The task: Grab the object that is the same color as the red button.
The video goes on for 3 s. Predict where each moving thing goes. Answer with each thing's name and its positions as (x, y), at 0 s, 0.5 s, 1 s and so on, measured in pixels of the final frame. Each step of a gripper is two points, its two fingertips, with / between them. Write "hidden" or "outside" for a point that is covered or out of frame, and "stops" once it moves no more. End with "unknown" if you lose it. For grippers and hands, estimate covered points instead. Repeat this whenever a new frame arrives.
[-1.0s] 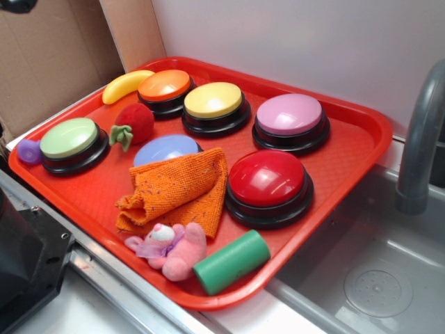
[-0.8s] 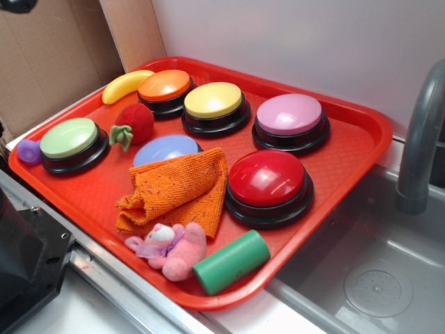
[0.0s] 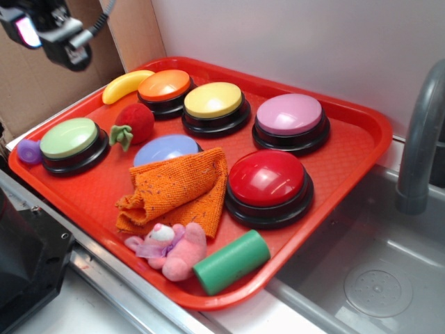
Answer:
red plush strawberry: (132, 127) (132, 127) (132, 127) (131, 126) (127, 125) (116, 105) (105, 67)
robot's right gripper: (39, 47)/(76, 62) (78, 93)/(118, 105) (103, 110)/(140, 122) (121, 117)/(155, 129) (124, 121)/(149, 129) (113, 112)/(136, 114) (113, 49)/(139, 51)

